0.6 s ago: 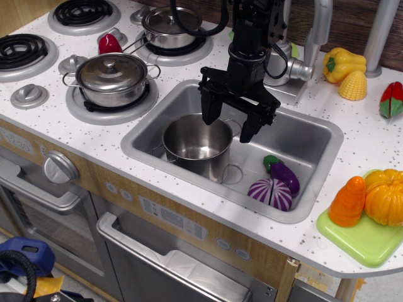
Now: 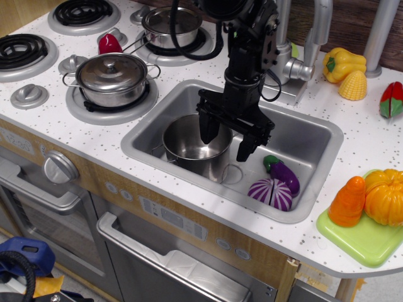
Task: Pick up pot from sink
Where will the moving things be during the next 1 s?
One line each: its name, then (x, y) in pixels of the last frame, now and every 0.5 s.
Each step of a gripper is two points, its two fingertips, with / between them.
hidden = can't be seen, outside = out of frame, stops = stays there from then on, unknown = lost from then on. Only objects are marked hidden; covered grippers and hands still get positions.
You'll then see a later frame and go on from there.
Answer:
black robot gripper: (207, 143)/(241, 160) (202, 159)/(229, 174) (211, 167)/(219, 172)

